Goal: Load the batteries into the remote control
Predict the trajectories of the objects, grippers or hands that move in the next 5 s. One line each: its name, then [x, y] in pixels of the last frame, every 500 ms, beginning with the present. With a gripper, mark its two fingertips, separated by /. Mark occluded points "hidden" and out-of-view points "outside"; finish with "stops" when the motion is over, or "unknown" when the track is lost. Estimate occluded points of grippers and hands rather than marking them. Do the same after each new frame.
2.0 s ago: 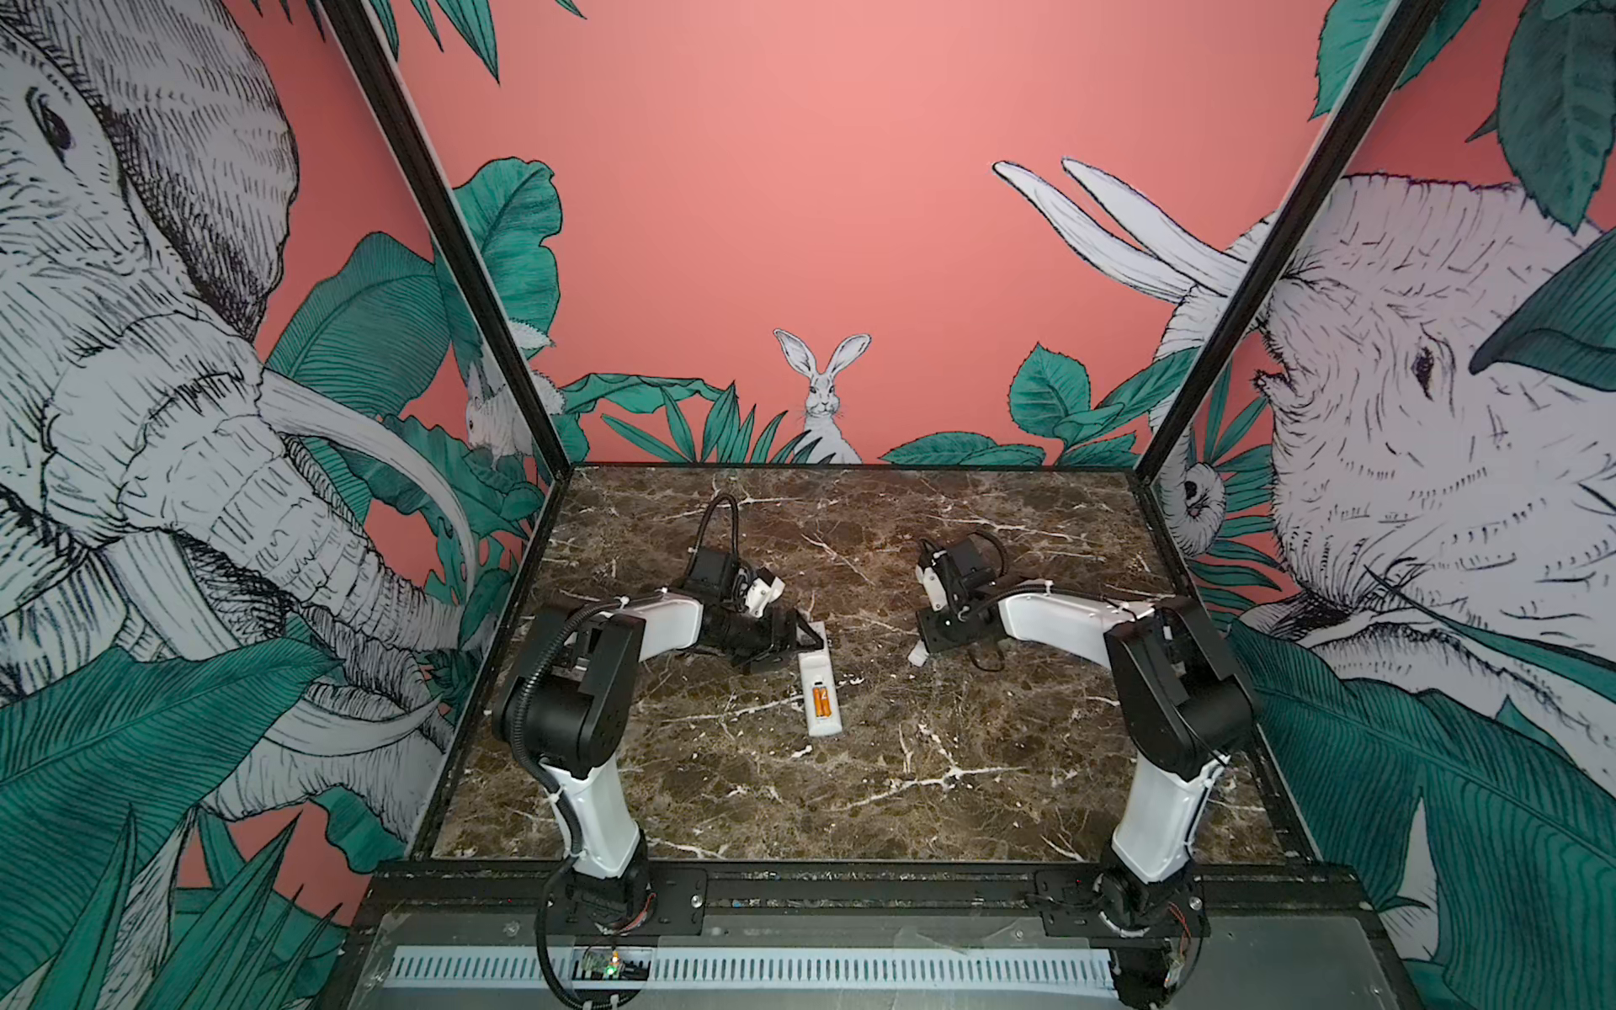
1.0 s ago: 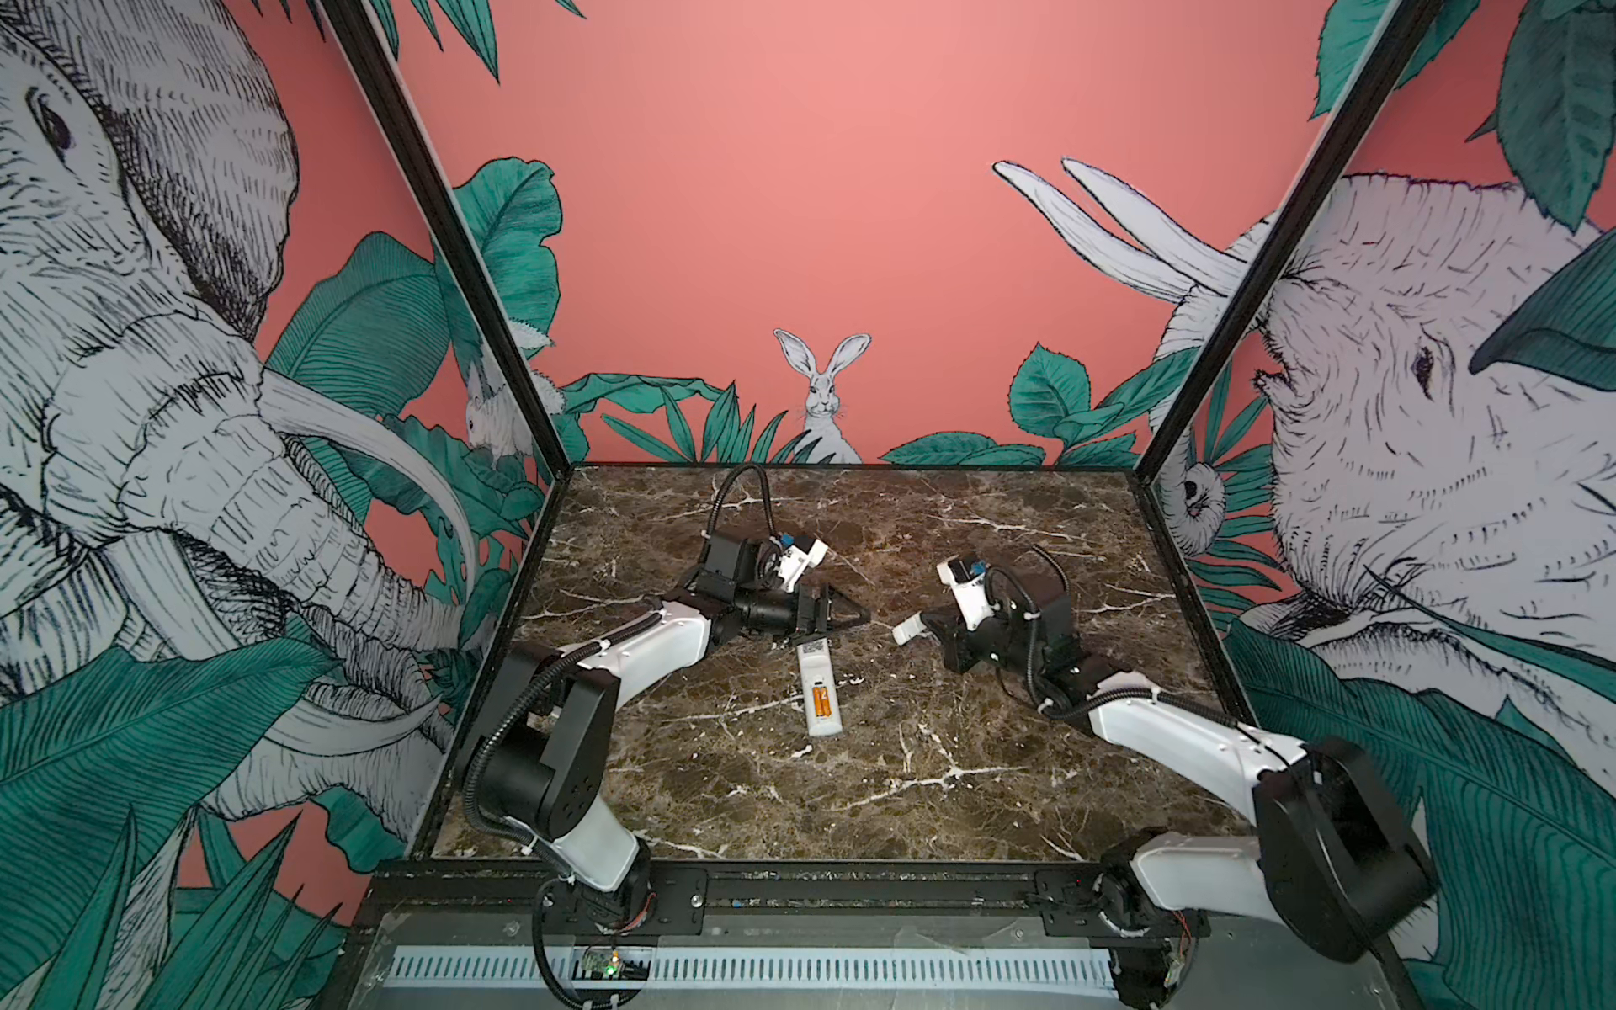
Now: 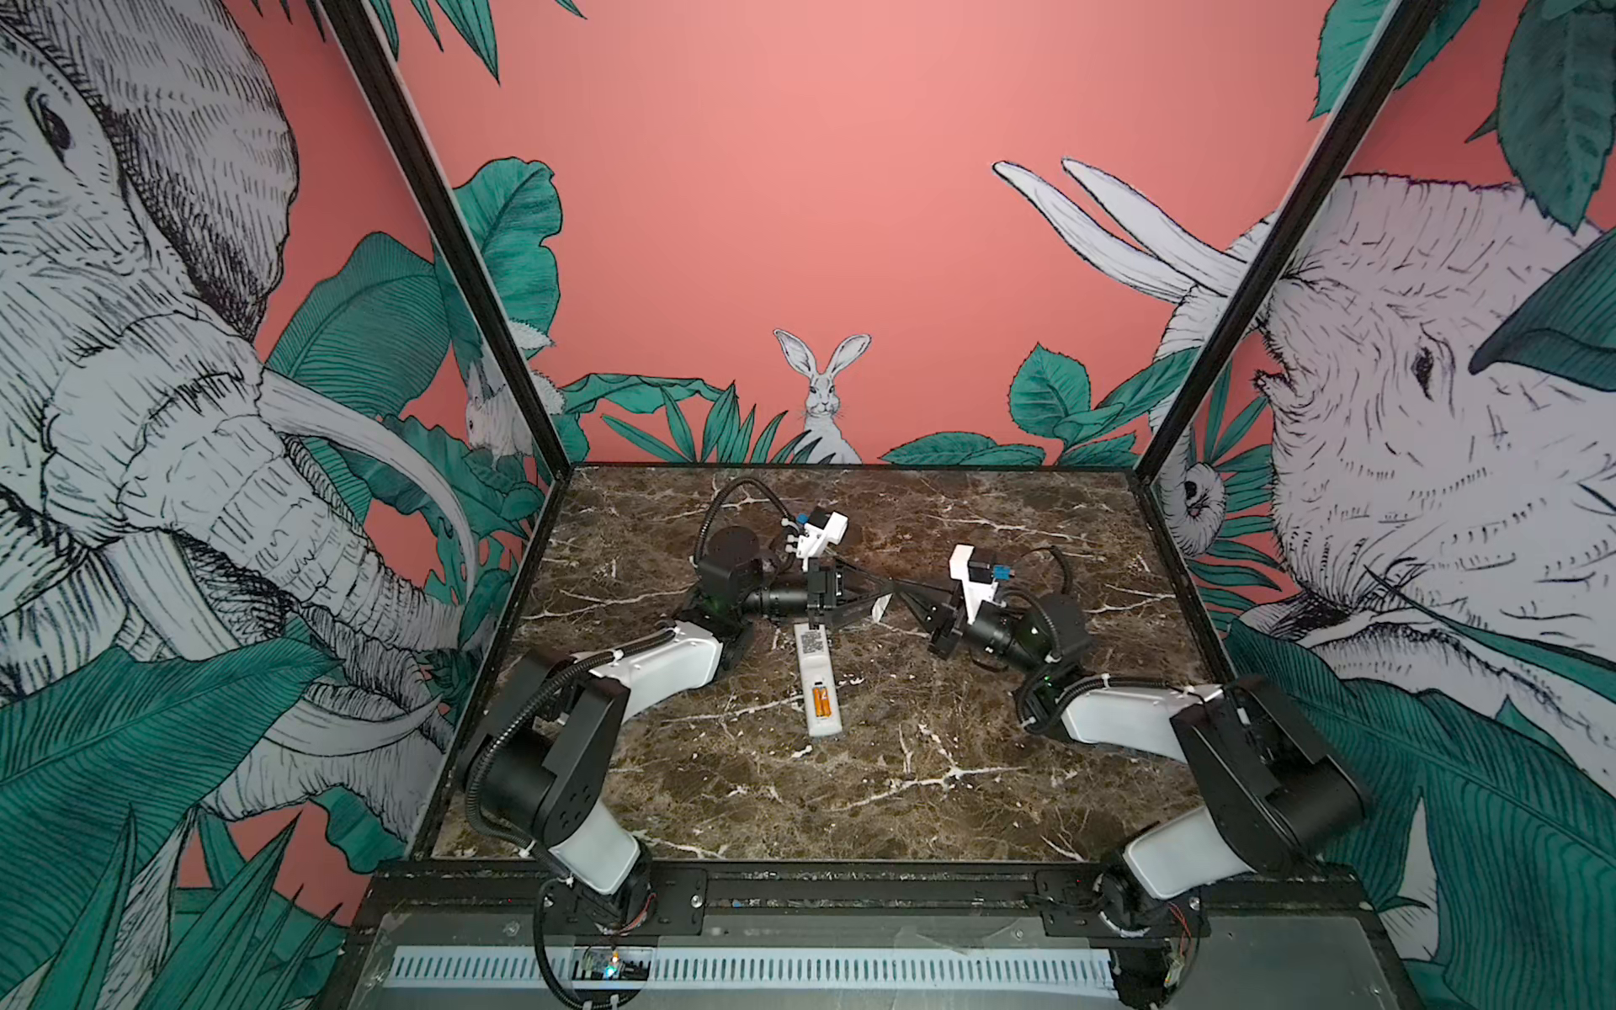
robot's left gripper: [888, 603]/[893, 589] [888, 600]/[890, 592] [888, 598]/[889, 594] [885, 606]/[885, 605] [882, 598]/[882, 597] [880, 591]/[881, 591] [856, 586]/[866, 577] [811, 583]/[826, 576] [803, 585]/[821, 577] stops
robot's right gripper: [891, 586]/[892, 584] [890, 581]/[891, 579] [891, 580]/[892, 578] [886, 590]/[895, 570] [883, 569]/[891, 558] [883, 581]/[885, 580] [890, 591]/[891, 591] [972, 638]/[974, 638] [984, 674]/[986, 673] [942, 677]/[974, 666] [947, 689]/[977, 681]

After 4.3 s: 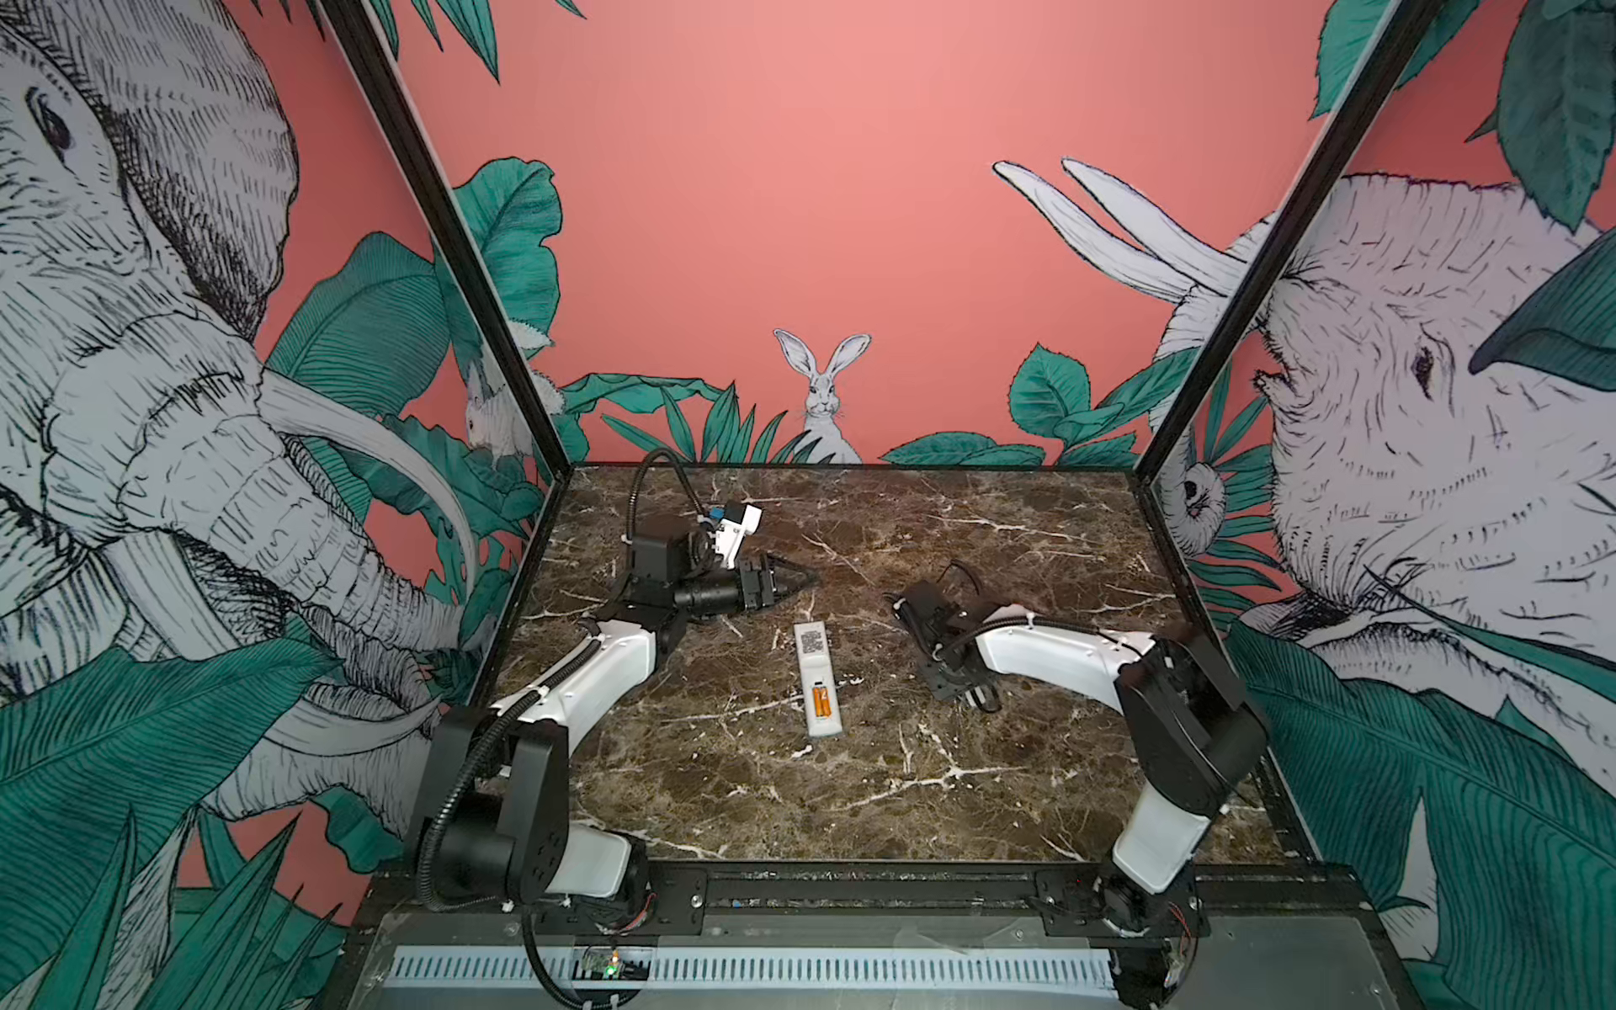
robot's left gripper: [798, 585]/[816, 576] [796, 585]/[815, 576] [807, 601]/[834, 593] [812, 605]/[844, 599] [807, 622]/[840, 617] [786, 657]/[823, 652] [721, 643]/[770, 633] [699, 645]/[751, 634] stops
robot's right gripper: [949, 678]/[975, 666] [947, 688]/[979, 679] [949, 685]/[973, 678] [954, 679]/[967, 675] [930, 668]/[942, 663] [884, 660]/[895, 656] [833, 631]/[843, 628] [774, 678]/[783, 671] [831, 653]/[841, 647] [811, 652]/[818, 645] [823, 678]/[830, 669]

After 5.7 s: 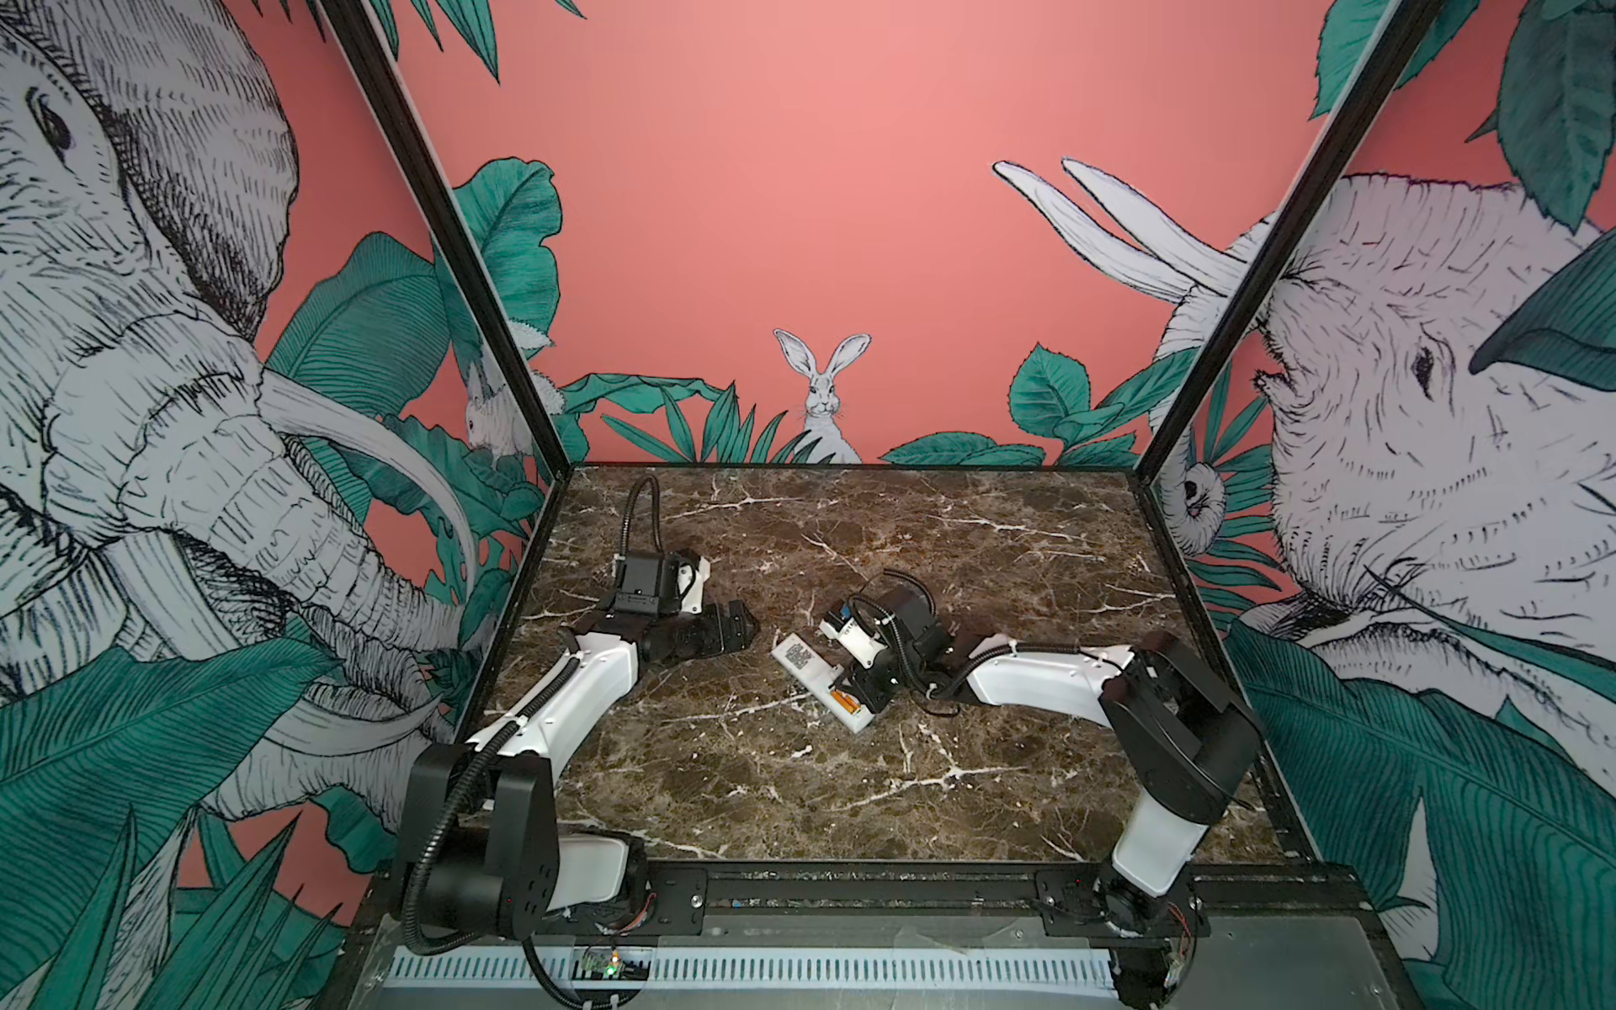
robot's right gripper: [836, 685]/[844, 676] [829, 689]/[837, 680] [837, 693]/[846, 684] [834, 697]/[843, 687] [837, 701]/[846, 691] [839, 703]/[848, 693] [837, 711]/[850, 693] [830, 693]/[831, 691] [843, 707]/[844, 706] [828, 704]/[850, 679] [836, 719]/[856, 694]

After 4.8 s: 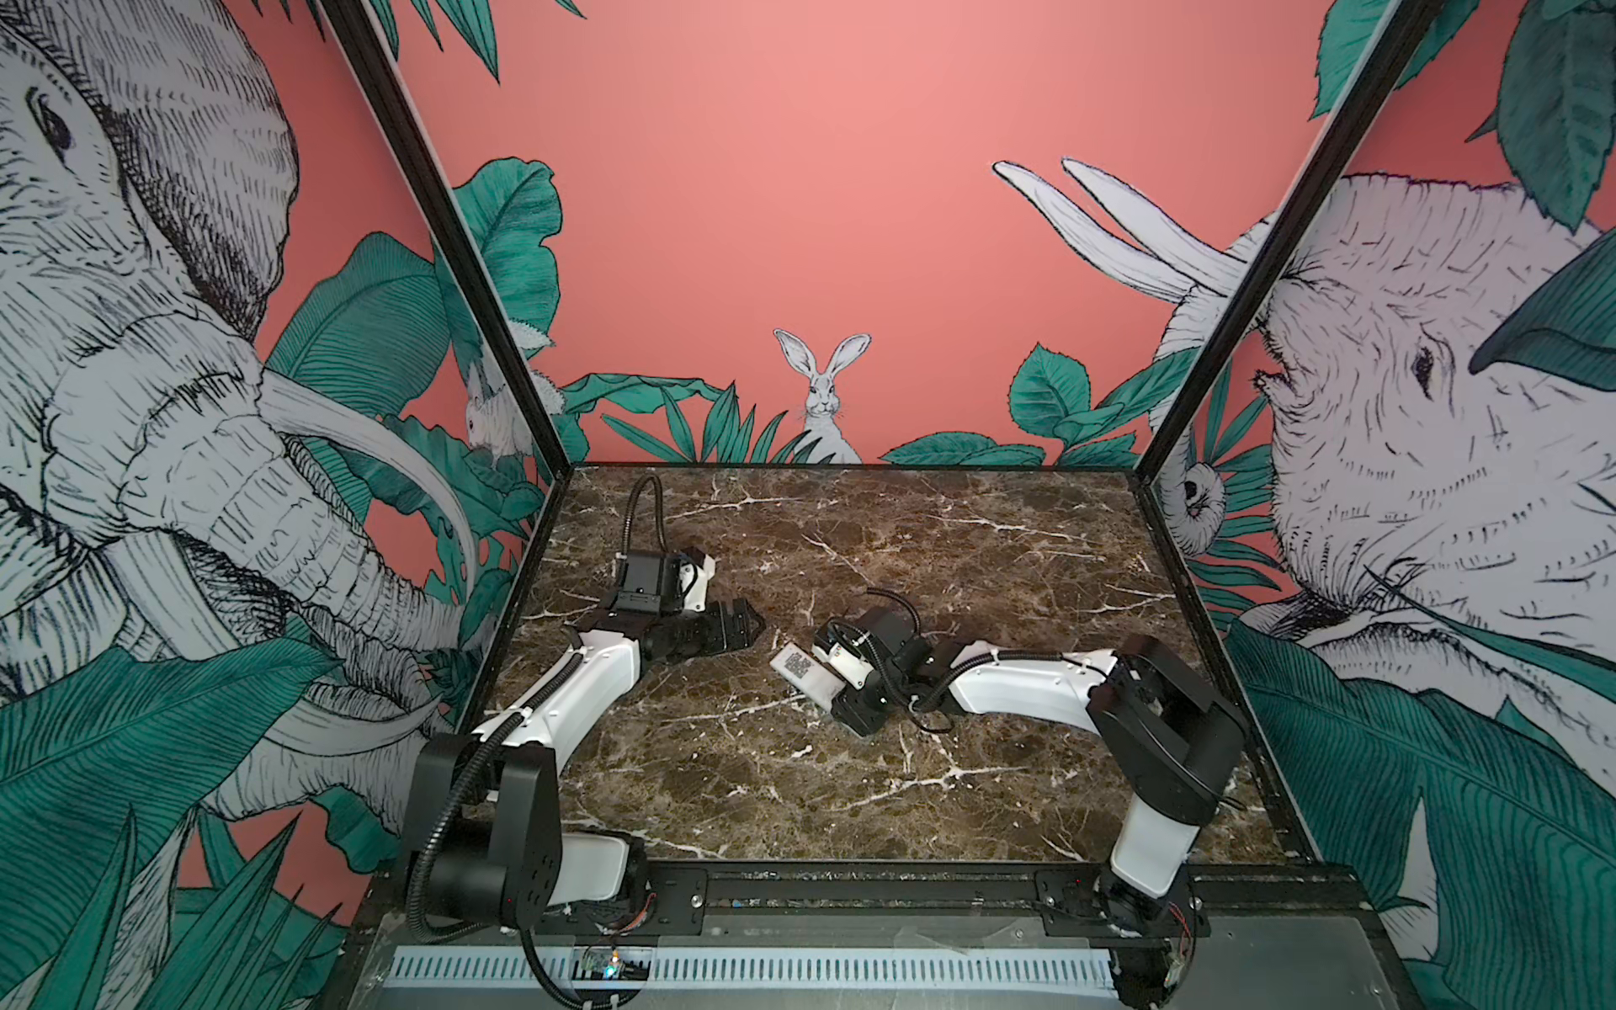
white remote control: [823, 689] [821, 687] [821, 639] [821, 567] [816, 533] [812, 538] [811, 542] [798, 547] [783, 578] [804, 613] [822, 635]
robot's left gripper: [715, 636]/[764, 624] [715, 634]/[764, 623] [725, 620]/[770, 613] [777, 580]/[808, 594] [805, 539]/[825, 562] [816, 512]/[829, 533] [820, 521]/[828, 532] [808, 527]/[822, 534] [784, 561]/[803, 563] [798, 619]/[823, 618] [816, 629]/[843, 626]
robot's right gripper: [834, 716]/[855, 690] [839, 715]/[857, 693] [833, 672]/[854, 655] [829, 596]/[840, 592] [830, 572]/[828, 572] [829, 576]/[822, 576] [827, 580]/[819, 579] [829, 576]/[817, 579] [853, 565]/[846, 575] [863, 603]/[897, 597] [913, 656]/[962, 636]

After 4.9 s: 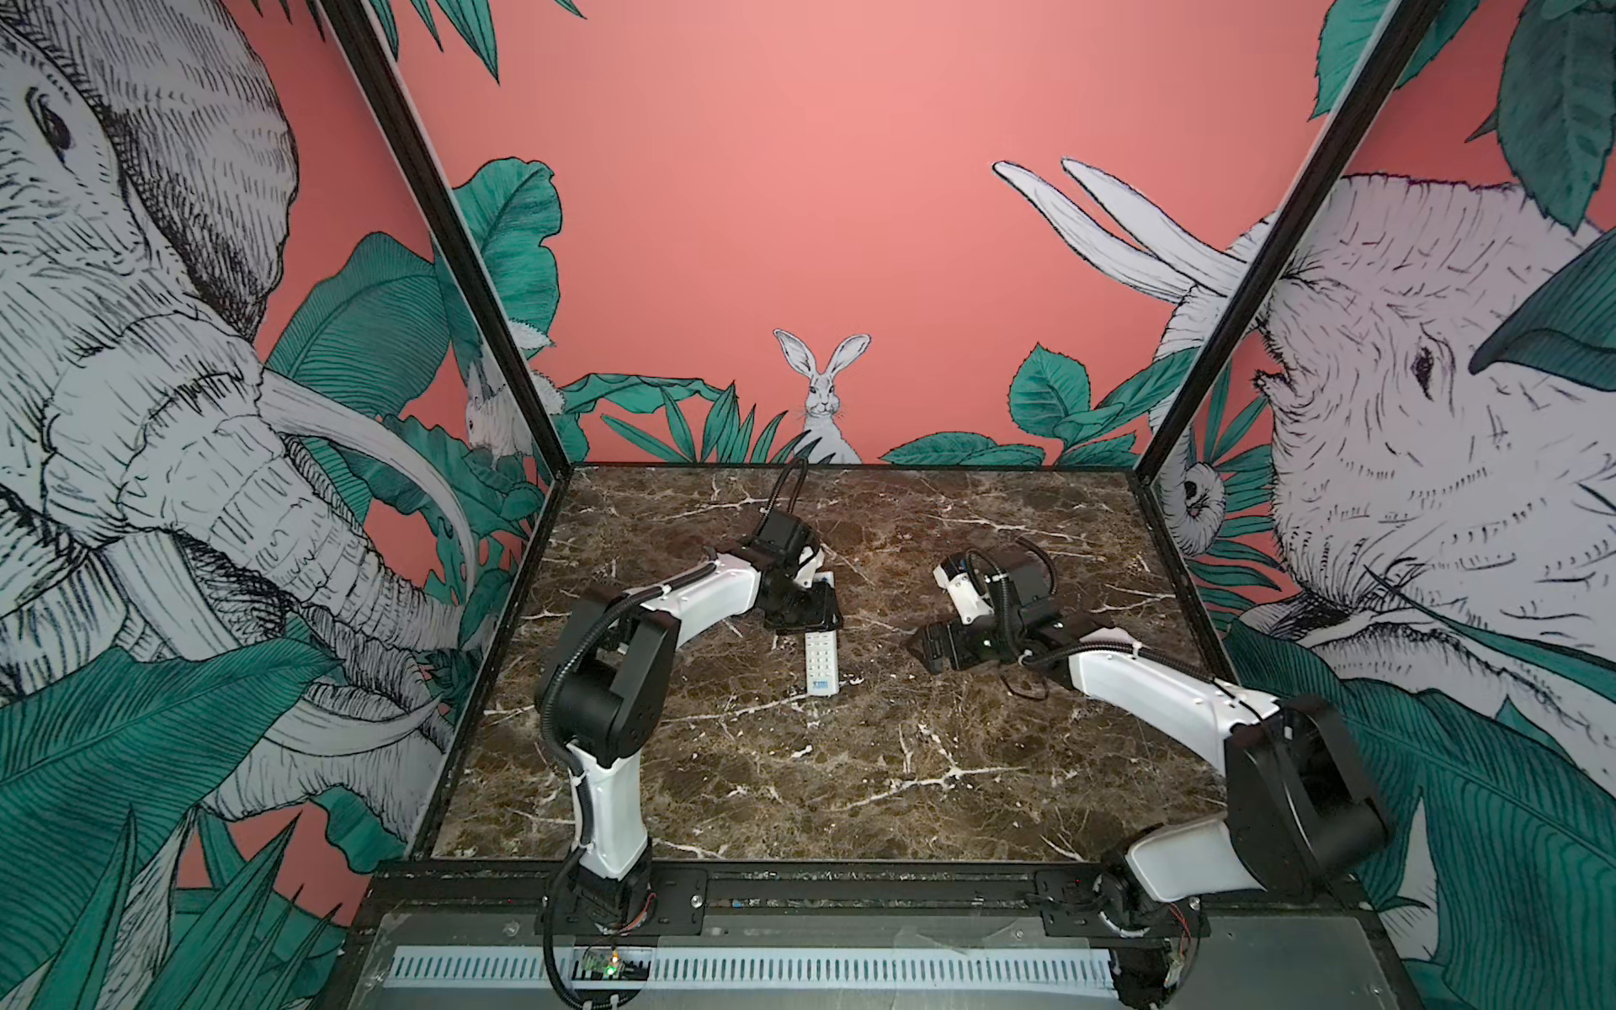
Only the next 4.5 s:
robot's left gripper: [816, 626]/[842, 624] [817, 625]/[857, 620] [745, 564]/[802, 569] [621, 592]/[682, 595] [598, 599]/[661, 595] [616, 601]/[677, 600] stops
robot's right gripper: [908, 646]/[955, 629] [930, 675]/[982, 651] [943, 667]/[995, 638] [982, 644]/[1037, 615] [1023, 612]/[1085, 601] [1040, 607]/[1103, 607] stops

